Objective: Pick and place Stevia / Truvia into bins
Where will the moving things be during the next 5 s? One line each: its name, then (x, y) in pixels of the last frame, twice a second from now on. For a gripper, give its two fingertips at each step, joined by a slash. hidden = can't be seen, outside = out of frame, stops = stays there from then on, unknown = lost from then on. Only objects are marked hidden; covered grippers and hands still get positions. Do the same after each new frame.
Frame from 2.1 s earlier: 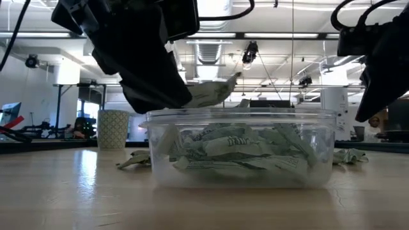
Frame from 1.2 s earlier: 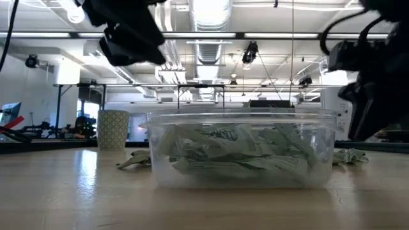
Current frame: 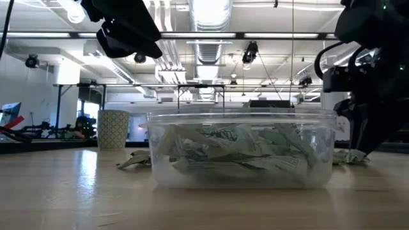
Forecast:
pale green sweetener packet: (345, 155) (342, 153) (312, 83) (281, 8) (268, 29) (268, 93) (278, 141) stops
pale green sweetener packet: (147, 155) (147, 155) (147, 155) (147, 155) (147, 155) (147, 155) (147, 155) (147, 155) (147, 155) (148, 155) (181, 84)
robot's left gripper: (158, 54)/(158, 40) (158, 54)/(158, 40) (149, 66)/(147, 55) (135, 91)/(134, 82) (139, 88)/(138, 79) (139, 88)/(138, 79) (130, 105)/(130, 98) (137, 131)/(137, 127) (145, 155)/(145, 154) (145, 153)/(145, 153) (179, 93)/(179, 93)
robot's right gripper: (358, 156)/(353, 155) (356, 157)/(356, 157) (309, 91)/(309, 91) (287, 20)/(287, 20) (283, 44)/(283, 44) (282, 77)/(280, 81) (297, 77)/(290, 87) (305, 63)/(303, 68) (307, 66)/(305, 70) (313, 64)/(310, 68) (314, 64)/(311, 68)

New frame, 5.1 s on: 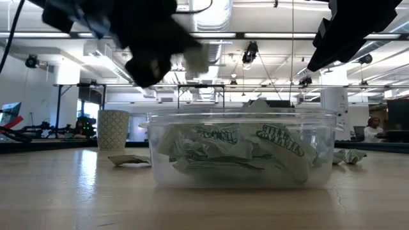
pale green sweetener packet: (194, 59) (197, 57) (198, 82) (200, 106) (201, 131) stops
pale green sweetener packet: (130, 160) (130, 160) (130, 160) (130, 160) (130, 160) (131, 160) (132, 158) (162, 114) (219, 35) (209, 51) (194, 87)
robot's left gripper: (198, 50)/(198, 50) (196, 45)/(196, 45) (192, 76)/(190, 70) (169, 96)/(162, 78) (130, 130)/(125, 126) (122, 155)/(116, 154) (120, 161)/(116, 161) (131, 141)/(131, 141) (204, 49)/(203, 48) (187, 70)/(186, 69) (186, 80)/(183, 74)
robot's right gripper: (313, 65)/(310, 69) (313, 69)/(310, 72) (315, 74)/(313, 77) (315, 75)/(313, 79) (317, 80)/(315, 83) stops

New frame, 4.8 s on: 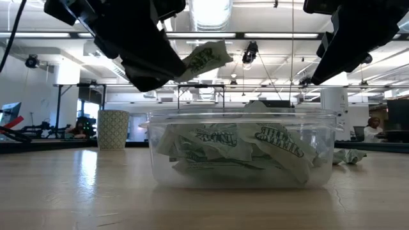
pale green sweetener packet: (203, 61) (181, 127) (173, 133) stops
pale green sweetener packet: (352, 157) (352, 157) (352, 157) (352, 157) (352, 157) (350, 156) (349, 151) (348, 146) (310, 76) (295, 60) (289, 85)
robot's left gripper: (181, 75)/(181, 74) (188, 89)/(182, 71) (183, 87)/(178, 67) (153, 89)/(147, 70) (154, 88)/(149, 69) (154, 88)/(149, 69) (154, 88)/(149, 69) (154, 88)/(149, 69) (154, 93)/(151, 77) stops
robot's right gripper: (315, 79)/(313, 83) (325, 91)/(323, 93) (356, 116)/(349, 116) (369, 139)/(351, 136) (359, 151)/(345, 148) (352, 160)/(343, 159) (352, 160)/(348, 161) (344, 150)/(344, 150) (294, 61)/(294, 63) (293, 70)/(292, 72) (286, 86)/(283, 89)

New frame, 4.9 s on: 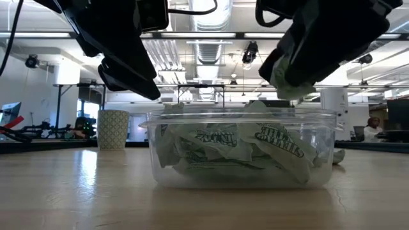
pale green sweetener packet: (289, 80) (287, 105) (286, 120) stops
pale green sweetener packet: hidden hidden hidden hidden hidden hidden hidden hidden (221, 23) (212, 42) (224, 88)
robot's left gripper: (156, 95)/(153, 79) (155, 96)/(152, 81) (180, 108)/(179, 104) (197, 144)/(191, 146) (206, 140)/(201, 143) (211, 156)/(205, 161) (202, 158)/(200, 159) (203, 144)/(203, 144) (215, 56)/(215, 56) (212, 31)/(212, 31) (199, 73)/(197, 66)
robot's right gripper: (285, 86)/(283, 88) (289, 84)/(275, 99) (295, 72)/(288, 79) (326, 73)/(322, 79) (358, 71)/(354, 79) (358, 78)/(355, 84) (360, 76)/(357, 82) (360, 76)/(357, 82) (352, 76)/(349, 81) (334, 73)/(332, 75) (334, 73)/(332, 76)

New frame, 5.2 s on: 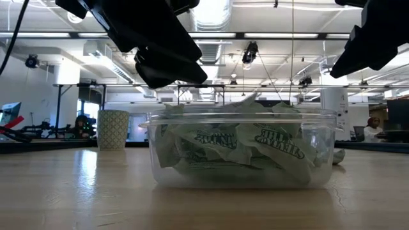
pale green sweetener packet: (330, 157) (330, 157) (330, 157) (330, 157) (330, 157) (327, 141) (299, 90) (286, 74) (276, 94) (265, 104) (265, 104)
robot's left gripper: (201, 78)/(196, 61) (187, 94)/(185, 72) (183, 72)/(184, 53) (179, 53)/(183, 40) (178, 56)/(181, 44) (175, 60)/(179, 48) (174, 62)/(177, 50) (172, 63)/(175, 53) (174, 79)/(175, 73) (195, 132)/(197, 133) (209, 141)/(208, 145)
robot's right gripper: (334, 73)/(332, 76) (331, 101)/(331, 105) (327, 118)/(329, 125) (317, 126)/(320, 133) (319, 157)/(322, 160) (314, 146)/(314, 146) (284, 62)/(284, 63) (272, 83)/(270, 86) (274, 58)/(267, 74) (307, 71)/(304, 80) (330, 96)/(327, 103)

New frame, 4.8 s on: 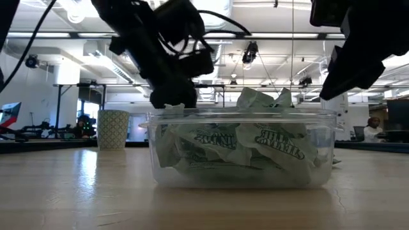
pale green sweetener packet: (325, 160) (325, 160) (325, 160) (325, 160) (325, 160) (325, 160) (324, 160) (312, 125) (286, 69) (279, 97) (278, 108)
robot's left gripper: (203, 133)/(203, 136) (208, 150)/(208, 153) (200, 128)/(200, 128) (190, 15)/(190, 15) (191, 70)/(189, 64) (197, 43)/(194, 15) (194, 26)/outside (188, 35)/(184, 10) (179, 50)/(176, 29) (174, 57)/(170, 38) (175, 71)/(174, 59)
robot's right gripper: (326, 90)/(323, 97) (330, 97)/(328, 104) (338, 113)/(336, 116) (335, 128)/(328, 131) (327, 131)/(321, 133) (320, 129)/(314, 131) (321, 164)/(317, 163) (314, 140)/(314, 140) (282, 54)/(282, 55) (290, 79)/(283, 89) (318, 120)/(309, 126)

